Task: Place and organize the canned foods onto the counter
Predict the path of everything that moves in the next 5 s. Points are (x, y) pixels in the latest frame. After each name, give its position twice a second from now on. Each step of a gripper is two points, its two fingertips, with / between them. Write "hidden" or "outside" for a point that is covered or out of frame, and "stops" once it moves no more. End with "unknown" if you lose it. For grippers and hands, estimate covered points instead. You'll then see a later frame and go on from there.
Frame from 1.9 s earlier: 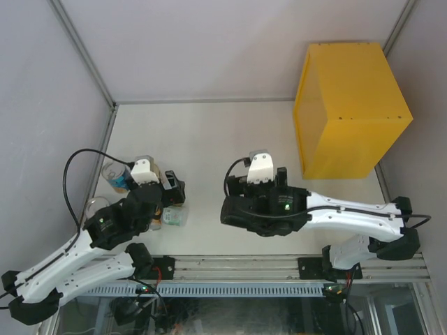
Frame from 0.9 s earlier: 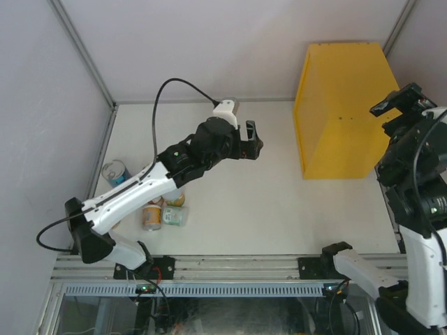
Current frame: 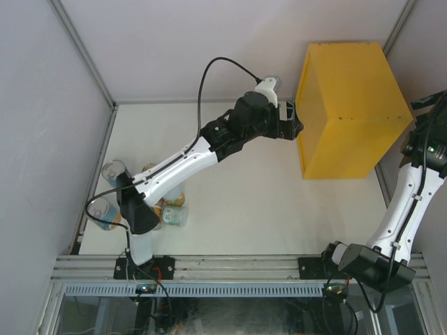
yellow open shelf cabinet: (348, 110) (348, 110) (346, 110) (334, 107) (321, 105) (301, 100) (278, 98) (250, 99) (228, 105) (217, 109) (215, 110)
robot's left gripper: (277, 123)/(302, 127) (280, 118)/(304, 120) (285, 113)/(306, 110) (277, 125)/(296, 121) (262, 120)/(280, 115) (246, 118)/(262, 112) (211, 122)/(228, 114) (174, 122)/(192, 111) (147, 144)/(166, 130) (140, 156)/(160, 142) (143, 163)/(163, 148)
robot's right gripper: (429, 104)/(442, 135) (414, 110)/(419, 139) (397, 98)/(403, 124) (371, 98)/(379, 120) (346, 99)/(355, 114) (304, 100)/(311, 107) (260, 101)/(265, 107) (215, 106)/(221, 111) (192, 115)/(198, 120) (178, 130)/(192, 136) (189, 149)/(207, 153)

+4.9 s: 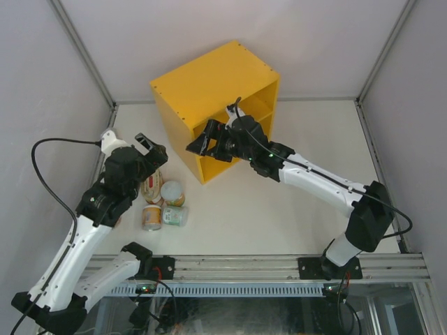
robot's left gripper: (142, 162)/(162, 147) (133, 178)/(150, 158) (120, 190)/(130, 166) (117, 196)/(126, 174) (113, 190)/(125, 169) (112, 186)/(125, 167) (111, 184)/(126, 167) (107, 181)/(123, 165) (107, 181)/(123, 166) (108, 180)/(123, 165) (110, 175)/(126, 160)
robot's right gripper: (188, 149)/(206, 153) (203, 166)/(222, 165) (221, 182)/(241, 178) (230, 185)/(250, 179) (226, 186)/(246, 180) (227, 185)/(246, 179) (227, 186)/(246, 180) (226, 186)/(245, 180) (227, 184)/(246, 178) stops

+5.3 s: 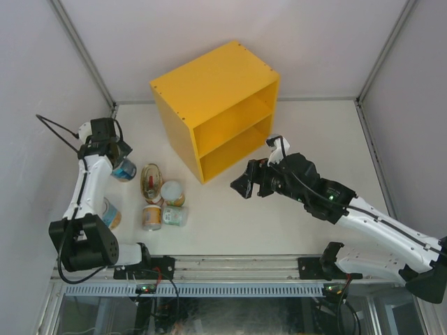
blue soup can: (120, 165) (127, 158) (127, 140) (128, 125) (131, 111) (149, 100) (171, 90) (185, 85) (193, 84) stops
robot's left gripper: (106, 171)/(122, 155) (110, 162)/(129, 147) (103, 139)/(126, 124) (104, 122)/(130, 109) (103, 103)/(131, 90) (120, 91)/(150, 81) (144, 75)/(175, 68) (169, 72)/(199, 68) (176, 72)/(205, 70) stops
robot's right gripper: (232, 184)/(251, 179) (236, 184)/(255, 179) (239, 180)/(258, 175) (237, 175)/(257, 171) (236, 174)/(256, 170) (237, 172)/(257, 168) (240, 170)/(260, 166) (246, 164)/(267, 160) (245, 160)/(266, 157) stops

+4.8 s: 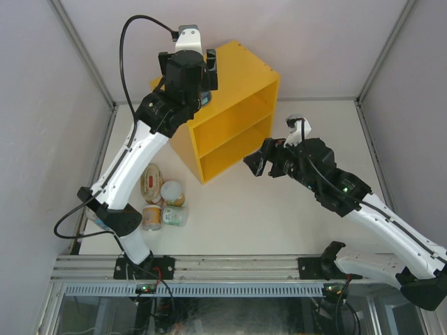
blue soup can: (195, 84) (195, 84) (195, 84) (195, 84) (195, 84) (195, 84) (195, 84) (202, 73) (208, 63) (215, 53) (222, 45)
robot's left gripper: (179, 72)/(207, 70) (178, 70)/(209, 66) (178, 68)/(210, 63) (131, 75)/(162, 61) (124, 110)/(153, 96) (121, 121)/(148, 107) (125, 117)/(152, 102) (126, 115)/(152, 100) (129, 114)/(154, 98) (141, 112)/(166, 100) (145, 112)/(170, 101)
robot's right gripper: (245, 158)/(266, 156) (246, 158)/(267, 155) (247, 157)/(268, 153) (222, 133)/(246, 125) (196, 111)/(221, 100) (193, 102)/(218, 91) (186, 96)/(212, 85) (182, 90)/(207, 79) (191, 76)/(214, 68) (207, 56)/(229, 50) (210, 49)/(233, 43)

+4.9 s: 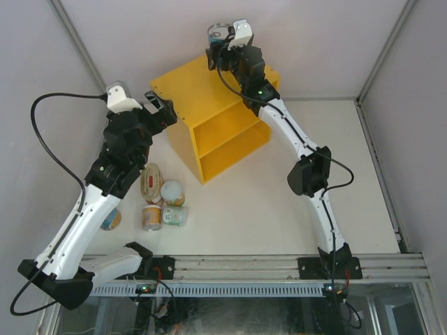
robot's left gripper: (145, 113)/(170, 101) (142, 112)/(166, 101) (141, 112)/(165, 100) (140, 114)/(164, 102) (139, 115)/(162, 102) (139, 120)/(162, 106) (140, 121)/(162, 107) (141, 124)/(162, 110) (140, 124)/(161, 110) (139, 127)/(160, 113) (129, 148)/(150, 130)
robot's right gripper: (210, 50)/(233, 44) (211, 48)/(236, 42) (211, 48)/(236, 43) (212, 52)/(237, 47) (215, 57)/(240, 51) (216, 58)/(241, 53) (217, 57)/(243, 52) (216, 52)/(242, 47) (216, 52)/(242, 46) (220, 68)/(247, 62) (220, 89)/(250, 82)

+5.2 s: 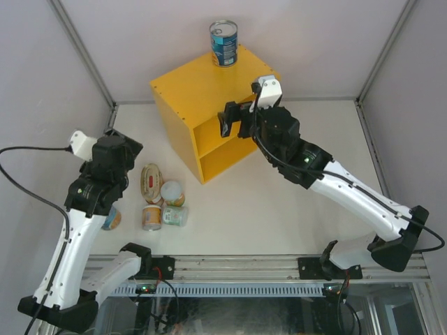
robot's left gripper: (115, 164)/(131, 141) (118, 198)/(124, 171) (116, 222)/(115, 196) (99, 229)/(99, 204) (95, 224)/(99, 199) (95, 222)/(101, 198) (94, 222)/(101, 198) (94, 221)/(100, 198) (99, 225)/(105, 202) (99, 224)/(105, 203) (101, 223)/(109, 201)
robot's right gripper: (219, 114)/(250, 107) (237, 155)/(265, 150) (246, 171)/(272, 165) (237, 176)/(264, 168) (233, 178)/(261, 169) (234, 177)/(262, 168) (234, 176)/(262, 166) (231, 176)/(259, 166) (231, 176)/(258, 166) (231, 177)/(258, 167) (233, 174)/(260, 165)

